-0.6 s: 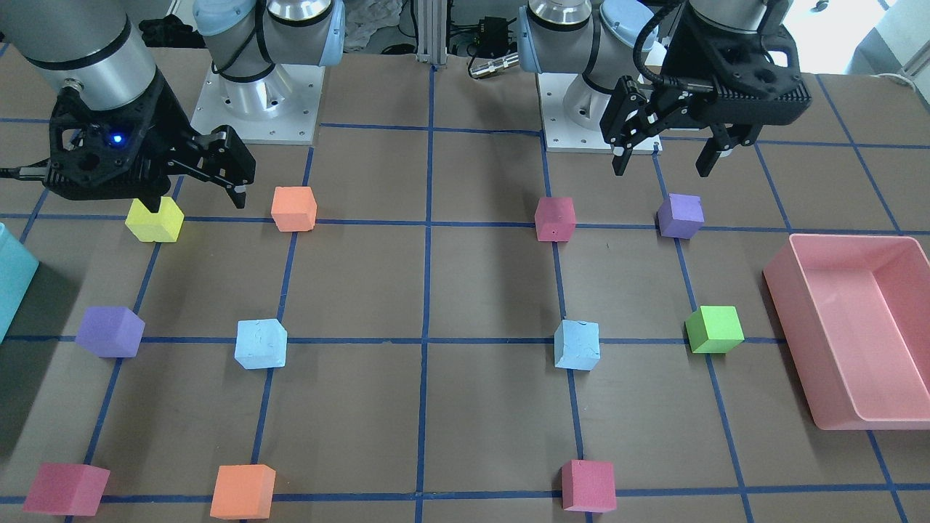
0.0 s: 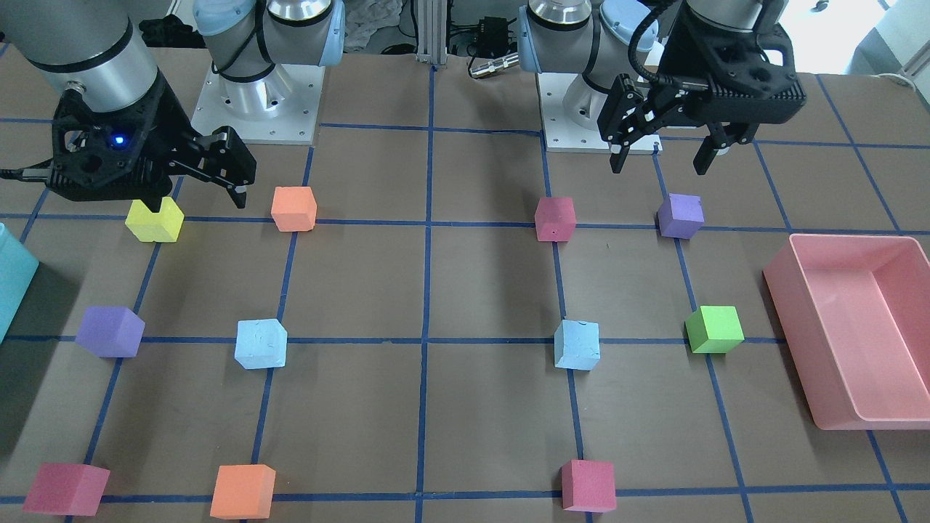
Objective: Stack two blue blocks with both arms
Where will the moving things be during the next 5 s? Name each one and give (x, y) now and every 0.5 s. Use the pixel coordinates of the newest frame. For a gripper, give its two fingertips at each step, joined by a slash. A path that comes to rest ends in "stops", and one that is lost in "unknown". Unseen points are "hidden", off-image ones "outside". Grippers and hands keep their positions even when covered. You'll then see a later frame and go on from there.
light blue block: (260, 343) (260, 343) (260, 343) (273, 342) (340, 338) (398, 334) (427, 333) stops
light blue block: (577, 344) (577, 344) (577, 344) (577, 344) (577, 344) (576, 348) (567, 350) (544, 342) (504, 331) (442, 318) (427, 315)
robot's left gripper: (693, 172)/(617, 171) (665, 212)/(597, 212) (632, 308)/(573, 309) (611, 339)/(557, 339) (595, 340)/(554, 338) (590, 346)/(561, 345) (581, 346)/(550, 343) (536, 323)/(504, 320) (477, 307)/(445, 307) (445, 305)/(414, 304) (443, 313)/(413, 312)
robot's right gripper: (241, 204)/(164, 207) (255, 262)/(186, 267) (281, 328)/(223, 332) (287, 339)/(241, 343) (331, 340)/(299, 344) (430, 326)/(401, 326) (449, 329)/(399, 327) (437, 275)/(376, 275) (363, 219)/(292, 218) (311, 197)/(239, 199) (295, 199)/(224, 199)

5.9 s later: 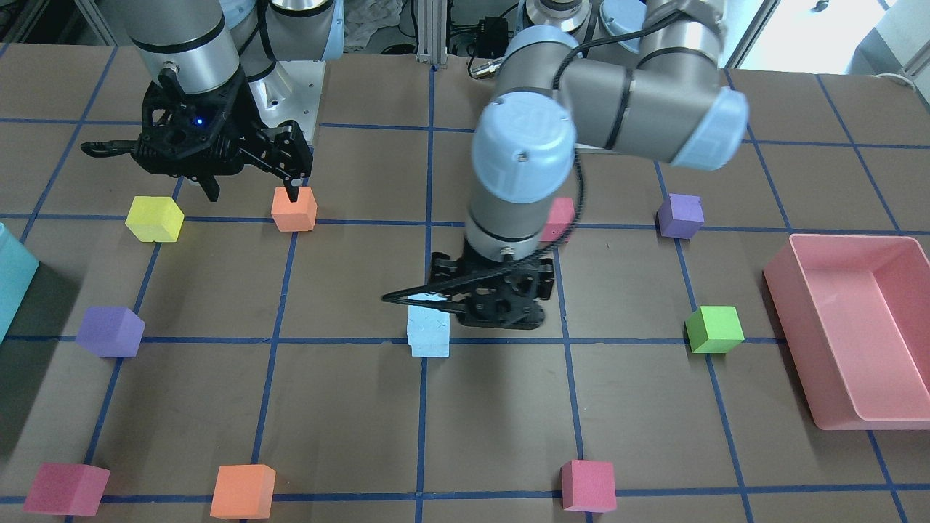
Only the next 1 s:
robot's left gripper: (514, 306)/(450, 303) (634, 257)/(561, 253) (659, 202)/(584, 198)

